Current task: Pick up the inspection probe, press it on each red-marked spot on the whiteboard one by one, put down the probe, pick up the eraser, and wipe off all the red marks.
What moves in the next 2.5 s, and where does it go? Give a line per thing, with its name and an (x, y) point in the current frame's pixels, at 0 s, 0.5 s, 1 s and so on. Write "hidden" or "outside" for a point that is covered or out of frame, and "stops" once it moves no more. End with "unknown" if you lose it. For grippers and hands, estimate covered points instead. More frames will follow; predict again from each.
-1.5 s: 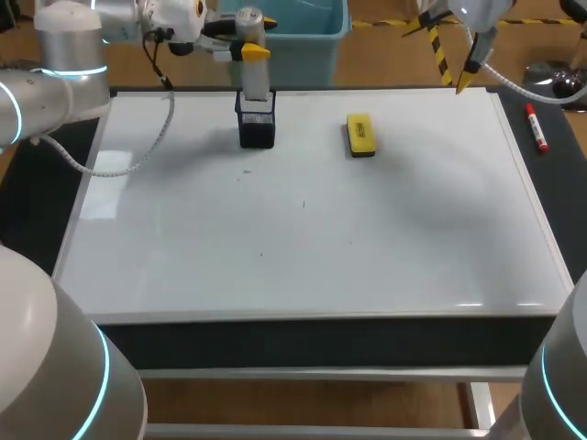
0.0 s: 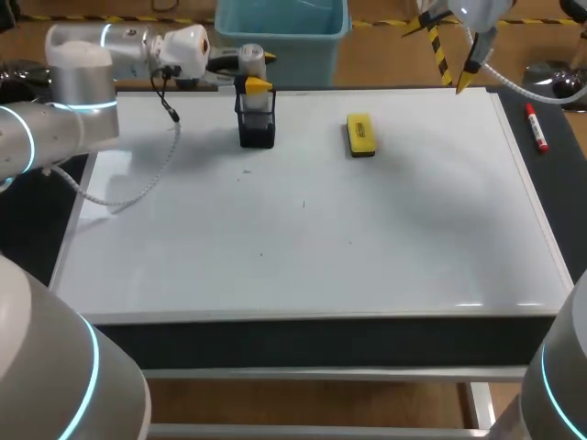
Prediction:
robot's left gripper: (267, 69) (267, 76) (268, 73) (257, 67) (229, 67) (206, 90)

